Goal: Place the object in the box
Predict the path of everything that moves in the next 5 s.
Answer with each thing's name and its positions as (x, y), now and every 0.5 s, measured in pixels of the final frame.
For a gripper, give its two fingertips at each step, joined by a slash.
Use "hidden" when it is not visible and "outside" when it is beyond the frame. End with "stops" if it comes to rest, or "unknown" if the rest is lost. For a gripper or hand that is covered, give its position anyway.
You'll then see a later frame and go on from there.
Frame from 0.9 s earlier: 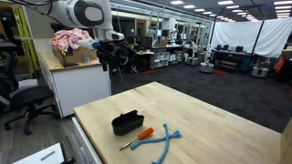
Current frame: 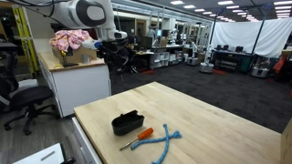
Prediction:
gripper: (120, 75)/(112, 71) (138, 78)/(130, 73) (154, 90)/(140, 85) (167, 97)/(150, 93) (167, 96)/(150, 93) (166, 96)/(152, 97) (168, 111)/(152, 111) (175, 123)/(158, 123) (178, 128)/(161, 128) (176, 128)/(160, 128) (171, 133)/(163, 133)

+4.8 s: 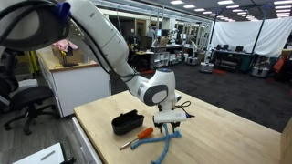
blue rope piece: (167, 145) (167, 146) (165, 136) (156, 120) (142, 100) (140, 99) (139, 108) (137, 114) (135, 117) stops
gripper: (173, 131)/(162, 132) (170, 133)/(167, 133) (174, 124)/(172, 124) (169, 108)/(167, 107) (156, 91)/(154, 90) (153, 89)/(151, 89) (152, 95)/(151, 95) (146, 102)/(144, 102) (143, 107)/(139, 107) (145, 107)/(134, 107) unknown

